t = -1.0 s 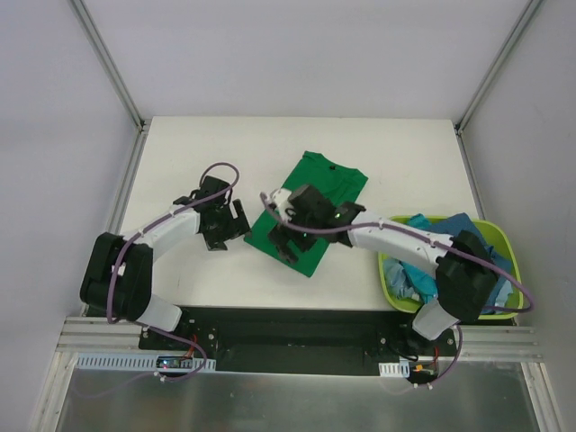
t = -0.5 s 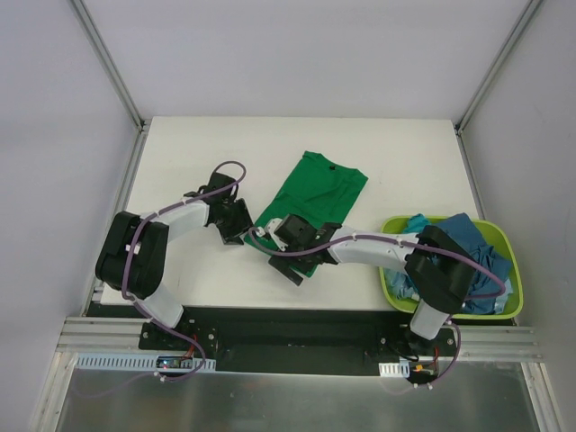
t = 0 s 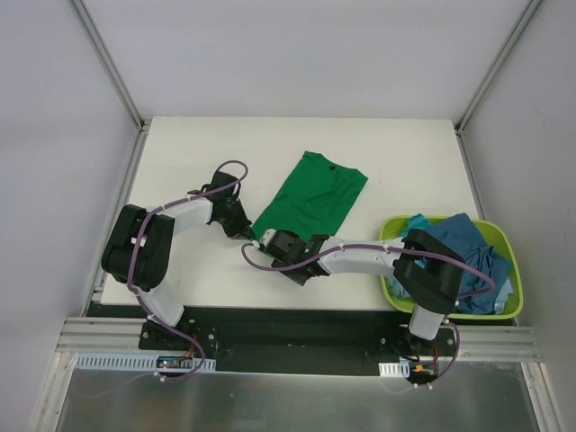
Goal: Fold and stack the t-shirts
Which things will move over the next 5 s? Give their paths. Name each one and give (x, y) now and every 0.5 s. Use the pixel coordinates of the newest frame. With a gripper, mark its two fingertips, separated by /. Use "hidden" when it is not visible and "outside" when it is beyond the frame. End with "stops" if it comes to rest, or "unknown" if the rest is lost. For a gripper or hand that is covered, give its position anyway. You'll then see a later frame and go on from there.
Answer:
green t-shirt: (308, 212) (299, 221) (288, 230) (277, 239) (286, 234) (290, 231) (294, 230) (293, 233) stops
robot's left gripper: (253, 236)/(253, 236) (235, 236)/(236, 236) (216, 229)/(217, 229) (240, 208)/(241, 207) (262, 191)/(263, 191) (265, 189)/(277, 183) (274, 184)/(299, 173) (294, 193)/(317, 184) (272, 207)/(297, 198) (255, 205)/(282, 197) (239, 240)/(265, 232)
robot's right gripper: (300, 274)/(307, 263) (290, 284)/(290, 284) (266, 288)/(266, 288) (306, 251)/(306, 251) (326, 231)/(326, 231) (335, 224)/(338, 223) (315, 221)/(339, 217) (304, 237)/(326, 235) (311, 224)/(333, 225) (329, 213)/(354, 212) (344, 239)/(366, 239)

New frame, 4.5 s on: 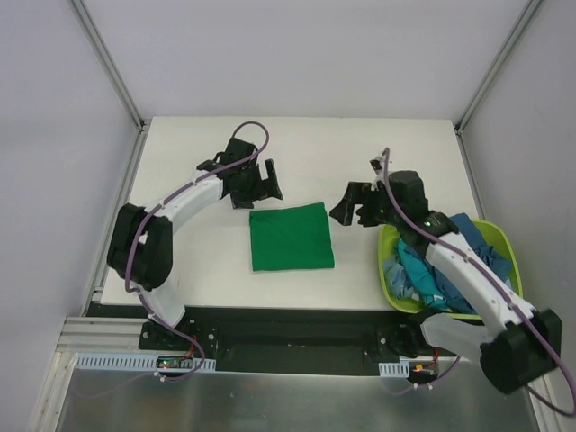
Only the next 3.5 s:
green t-shirt: (292, 238) (293, 237) (292, 235) (258, 198) (208, 164) (187, 152) stops
robot's left gripper: (254, 205)/(281, 197) (240, 241)/(264, 233) (262, 236)/(263, 236) (236, 195)/(237, 195) (177, 156)/(178, 156) (155, 142)/(162, 141) (145, 124)/(177, 115) (215, 234)/(245, 233)
robot's right gripper: (331, 212)/(356, 212) (344, 240)/(366, 240) (349, 250)/(372, 248) (356, 250)/(382, 247) (357, 251)/(384, 249) (355, 247)/(382, 245) (354, 241)/(381, 241) (345, 244)/(369, 241)

